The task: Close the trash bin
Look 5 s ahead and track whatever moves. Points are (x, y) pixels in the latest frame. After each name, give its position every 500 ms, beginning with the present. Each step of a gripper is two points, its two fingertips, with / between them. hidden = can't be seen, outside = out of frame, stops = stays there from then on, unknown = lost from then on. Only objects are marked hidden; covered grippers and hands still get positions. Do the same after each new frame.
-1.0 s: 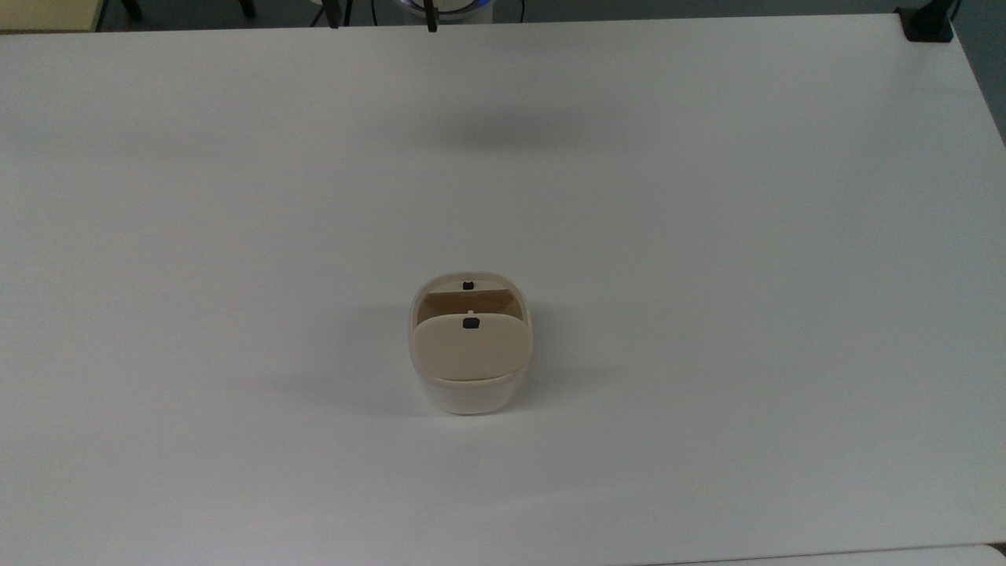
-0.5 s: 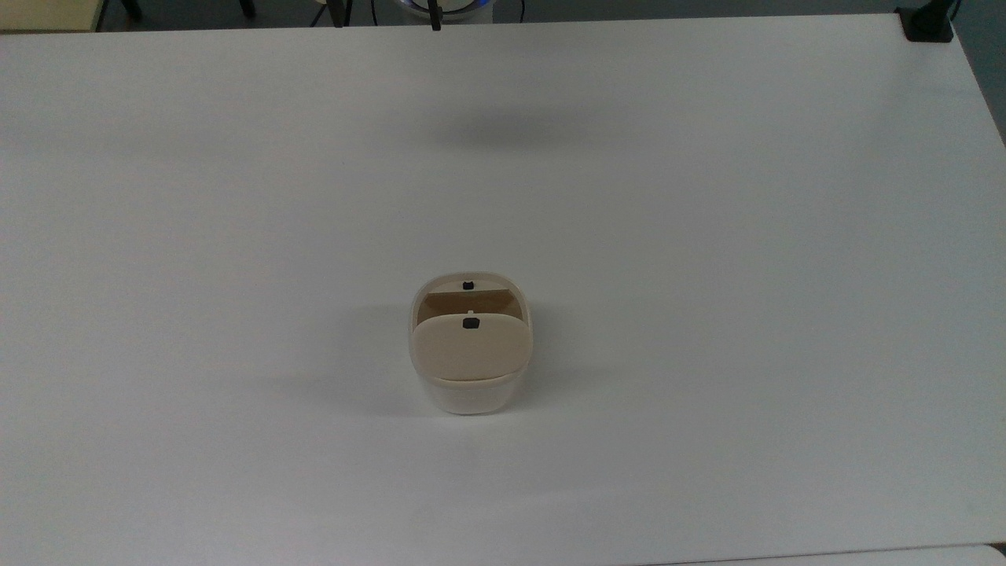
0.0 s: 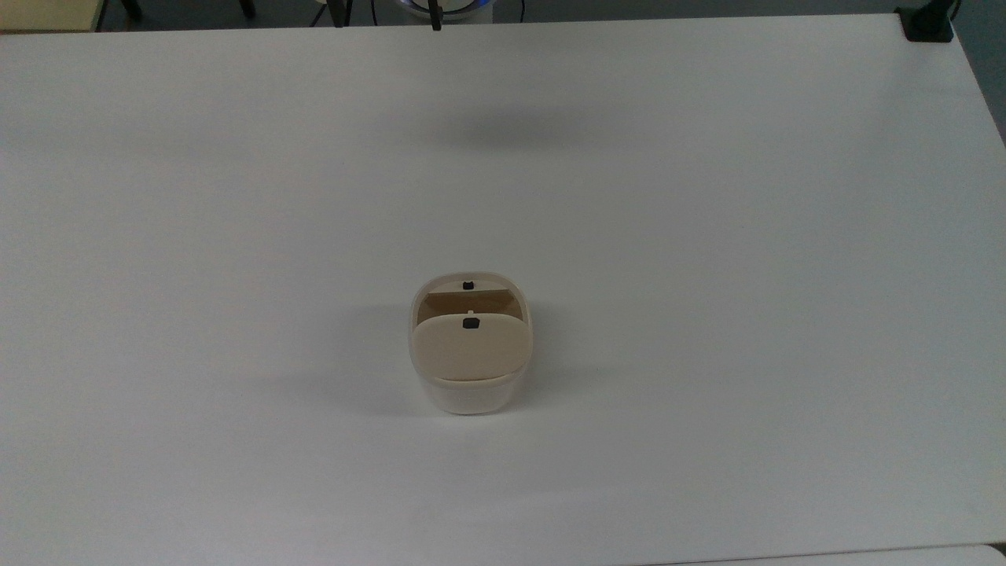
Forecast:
gripper: (346, 27)/(434, 29) (330, 21)/(422, 23) (326, 61)/(408, 86) (409, 136)/(439, 180) (419, 264)/(421, 272) (484, 326)/(484, 326) (486, 341)/(487, 341) (470, 341)/(470, 341) (458, 322)/(458, 323) (476, 314)/(476, 315) (493, 308)/(493, 308)

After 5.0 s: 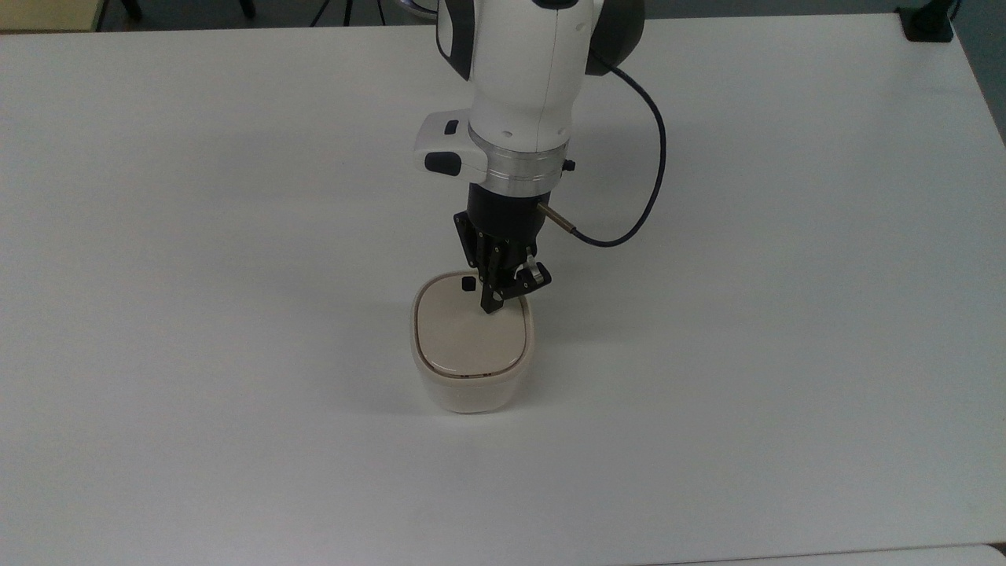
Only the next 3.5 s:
gripper: (493, 308)/(493, 308) (493, 302)/(494, 302) (494, 300)/(494, 300) (488, 301)/(488, 302) (482, 303)/(482, 303) (456, 291)/(457, 291) (449, 242)/(449, 242) (404, 99)/(407, 102)

